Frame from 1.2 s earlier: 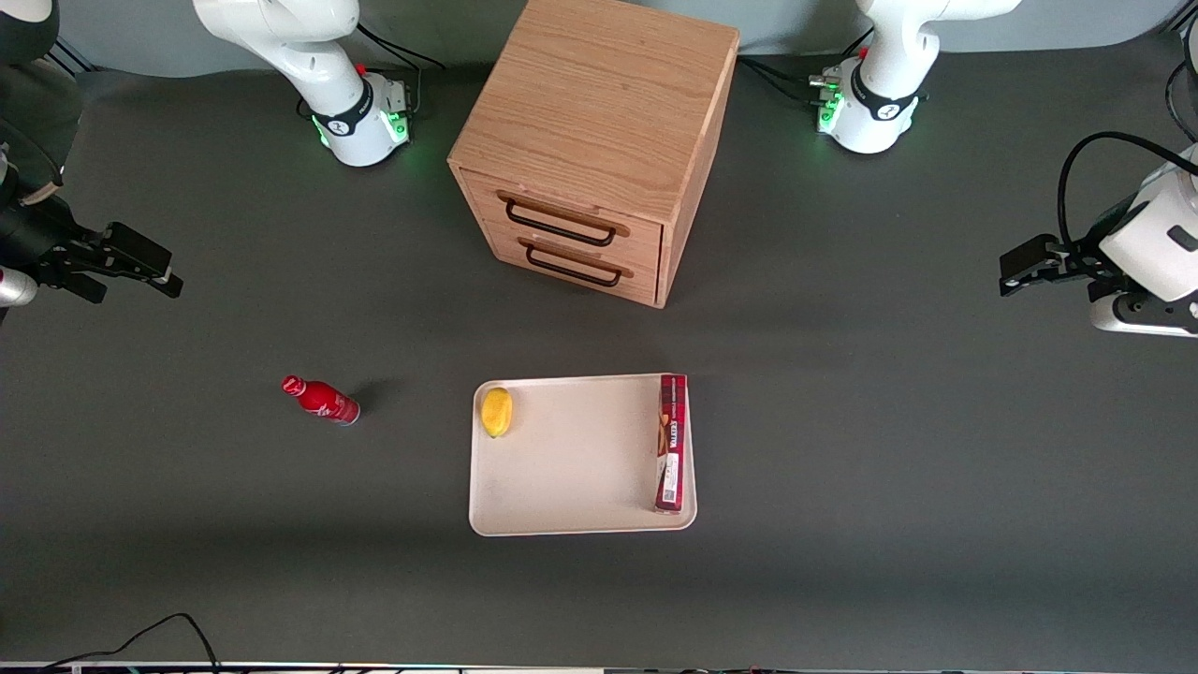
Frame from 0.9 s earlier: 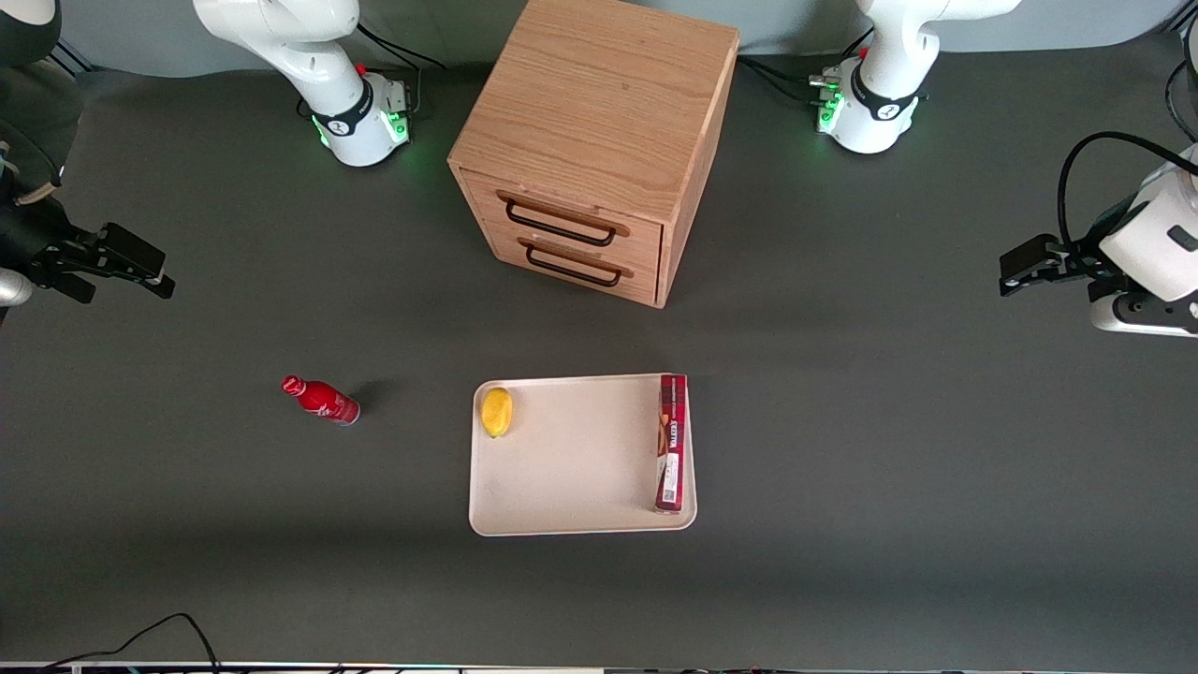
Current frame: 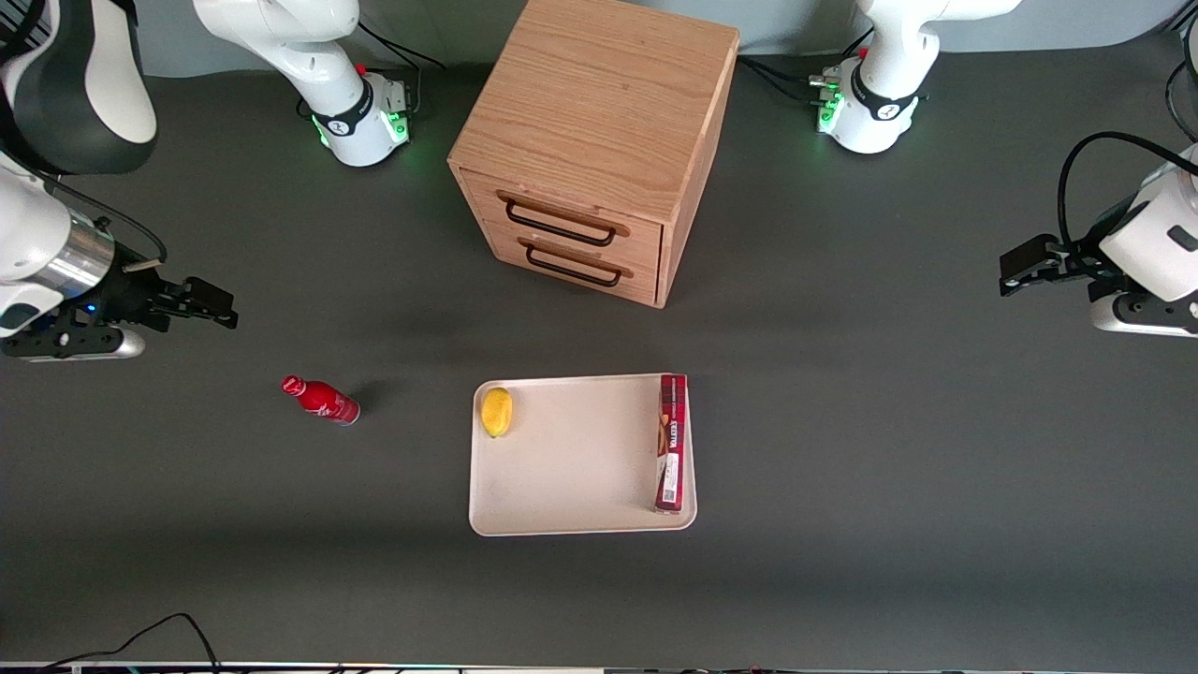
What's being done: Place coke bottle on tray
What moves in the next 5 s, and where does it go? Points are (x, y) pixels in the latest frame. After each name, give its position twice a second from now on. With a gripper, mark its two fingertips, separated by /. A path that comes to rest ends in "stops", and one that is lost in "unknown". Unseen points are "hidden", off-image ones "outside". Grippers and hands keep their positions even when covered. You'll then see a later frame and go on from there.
red coke bottle: (322, 401) (322, 401) (322, 401) (322, 401) (322, 401) (322, 401) (295, 385) (246, 358) (222, 345) (309, 397) (397, 449)
gripper: (172, 326)/(234, 323) (210, 361)/(269, 356) (240, 383)/(297, 376) (259, 389)/(312, 382) (274, 394)/(312, 388) (288, 394)/(306, 392) (273, 392)/(292, 389) (204, 355)/(226, 352) (139, 317)/(165, 314) (263, 380)/(287, 378) (359, 443)/(381, 439)

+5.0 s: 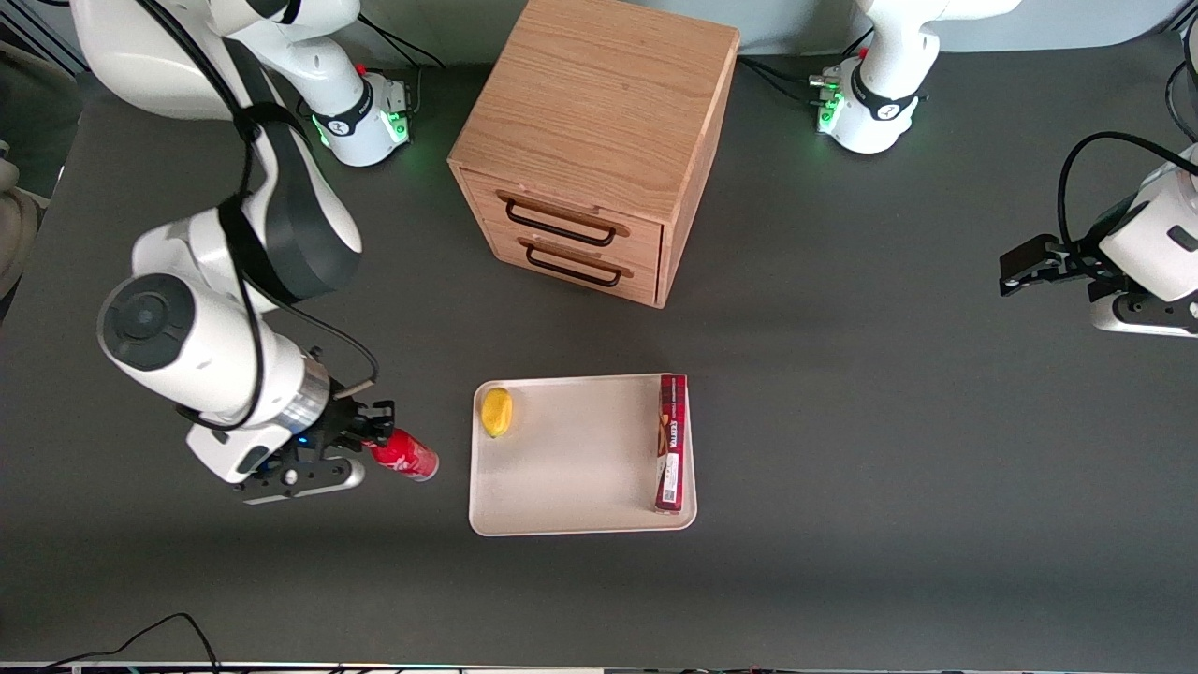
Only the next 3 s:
red coke bottle: (401, 451) (466, 490) (496, 496) stops
gripper: (363, 445)/(385, 441) (438, 482)/(458, 477) (467, 487)/(487, 482) (463, 488)/(489, 482) (438, 487)/(498, 477) (321, 444)/(389, 439) (189, 323)/(259, 322)

